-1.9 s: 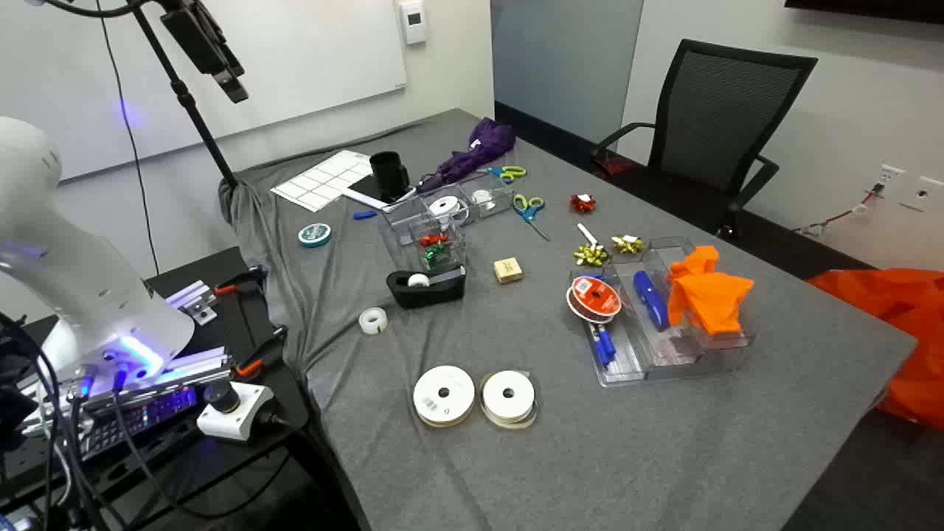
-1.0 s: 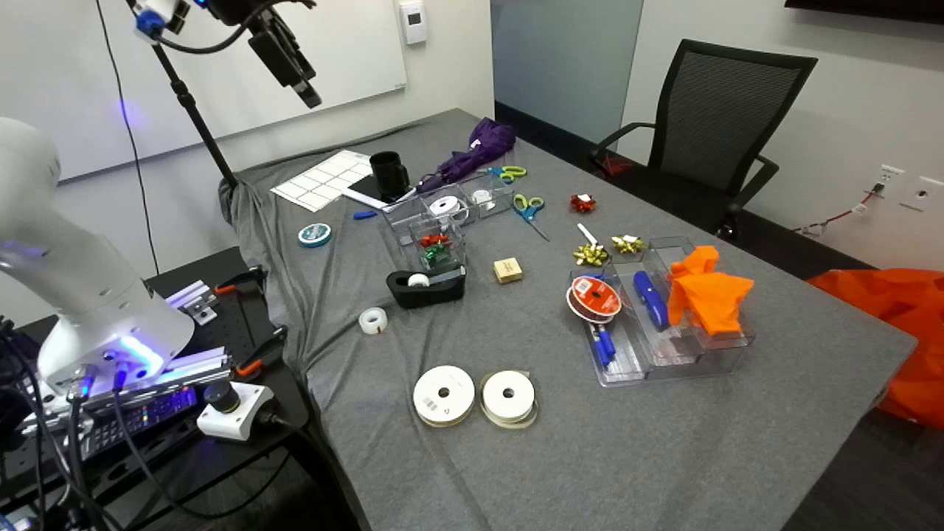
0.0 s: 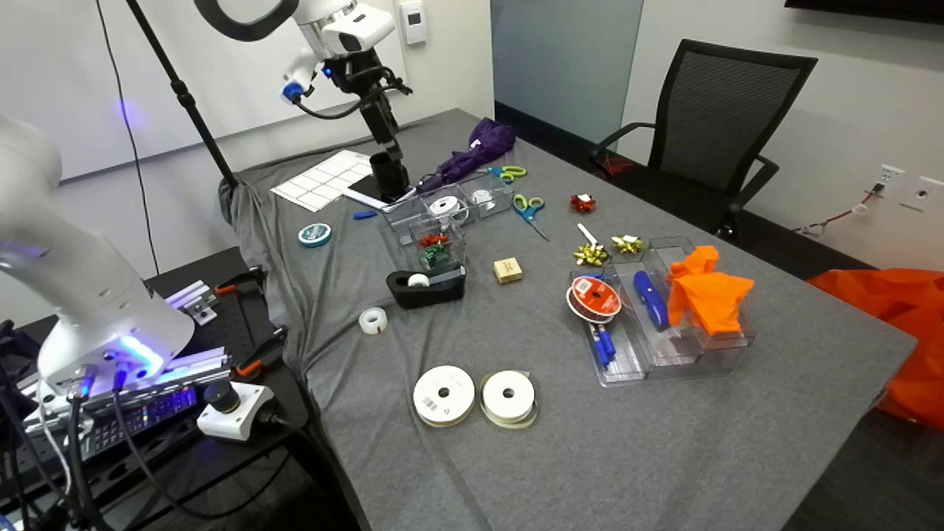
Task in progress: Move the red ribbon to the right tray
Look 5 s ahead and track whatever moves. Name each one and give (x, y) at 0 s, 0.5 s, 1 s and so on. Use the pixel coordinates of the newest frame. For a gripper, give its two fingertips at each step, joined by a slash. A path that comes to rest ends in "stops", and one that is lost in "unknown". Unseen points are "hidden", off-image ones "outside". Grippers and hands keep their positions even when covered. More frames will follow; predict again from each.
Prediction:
gripper: (400, 154)/(395, 132) (413, 156)/(406, 136) (419, 171)/(409, 151) (433, 203)/(417, 180) (443, 227)/(427, 204) (446, 229)/(430, 207) (439, 242)/(429, 226) (434, 240)/(431, 235) (441, 243)/(432, 228) (446, 251)/(438, 236) (448, 253)/(443, 245)

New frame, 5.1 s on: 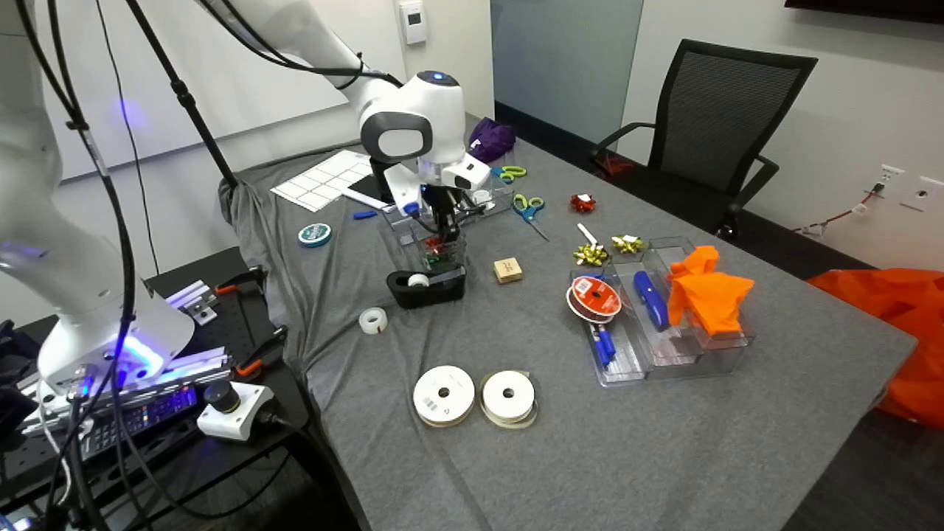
red ribbon bow: (438, 243) (438, 236) (435, 212) (432, 186) (480, 169) (508, 170) (540, 196) (583, 240) (627, 283) (640, 309) (634, 314)
gripper: (448, 251)/(445, 246) (445, 243)/(445, 242) (433, 222)/(433, 221) (437, 187)/(437, 187) (484, 166)/(484, 166) (520, 177)/(520, 177) (525, 176)/(525, 176) (581, 200)/(581, 200) (642, 274)/(642, 274) (649, 317)/(649, 317) (636, 317)/(636, 316)

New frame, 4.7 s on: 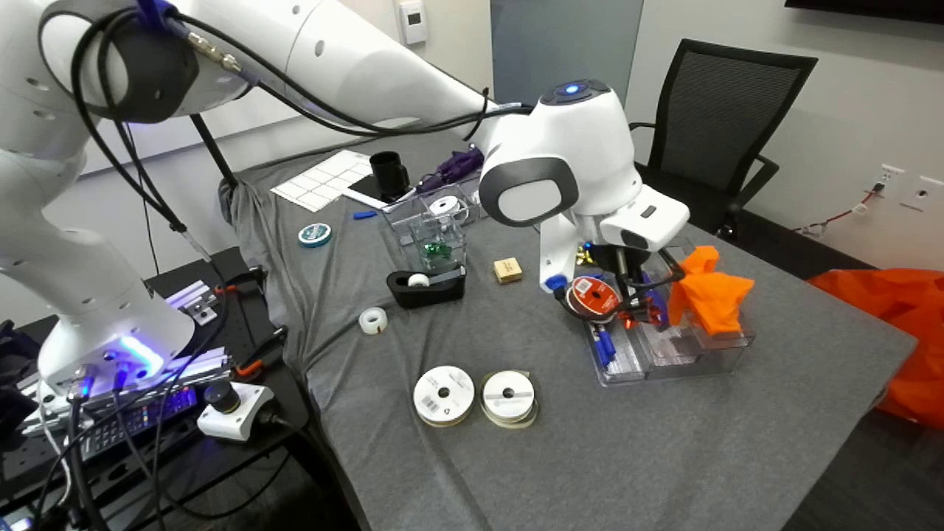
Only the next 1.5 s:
red ribbon bow: (637, 314) (633, 314) (628, 331) (622, 349)
gripper: (643, 317)/(643, 317) (637, 317)/(637, 316) (640, 324)/(633, 308) (633, 294)/(615, 261)

